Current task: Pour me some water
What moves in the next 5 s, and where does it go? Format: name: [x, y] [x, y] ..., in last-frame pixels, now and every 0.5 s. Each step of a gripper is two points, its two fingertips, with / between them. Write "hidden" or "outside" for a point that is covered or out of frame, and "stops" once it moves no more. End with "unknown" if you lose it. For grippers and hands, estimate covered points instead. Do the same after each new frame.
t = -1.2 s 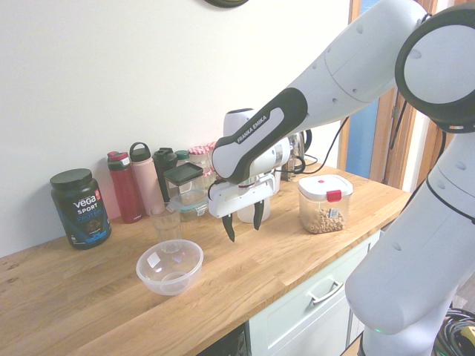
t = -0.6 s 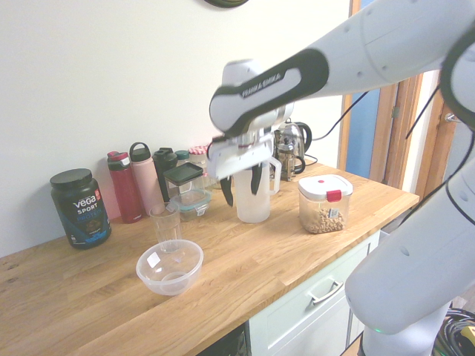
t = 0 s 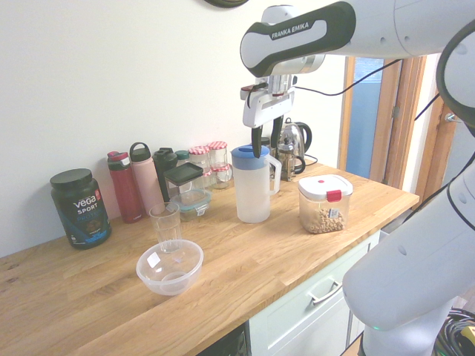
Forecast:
translucent pitcher with blue lid: [254, 185] [254, 185] [254, 184] [253, 184] [251, 184] [251, 179] [235, 172] [215, 166] [215, 172] [217, 180] [216, 185]
robot gripper: [258, 158]/[273, 148] [263, 168]/[278, 158] [262, 174]/[276, 163] [262, 174]/[275, 164] [265, 174]/[271, 169] [267, 168]/[272, 164] [253, 158]/[257, 154] [235, 148]/[238, 142] [230, 150]/[232, 145] [225, 154]/[227, 148] [222, 160]/[222, 154]

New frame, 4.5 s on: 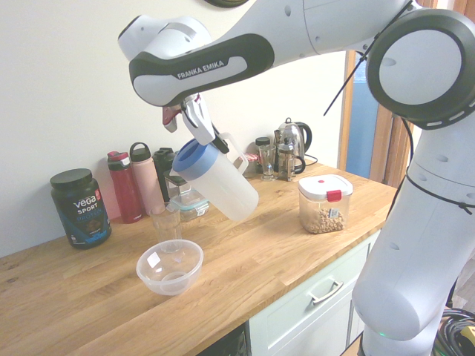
translucent pitcher with blue lid: [217, 179] [216, 185] [216, 190] [213, 194] [209, 192] [208, 171] [226, 159] [243, 163] [250, 172] [253, 178] [254, 182]
robot gripper: [226, 154]/[227, 148] [222, 159]/[223, 153] [218, 165]/[218, 159] [213, 170]/[213, 163] [210, 167]/[211, 160] [218, 146]/[220, 140] [243, 138]/[248, 133] [260, 151]/[265, 147] [263, 165]/[269, 160] [264, 171]/[271, 166] [264, 174]/[273, 168]

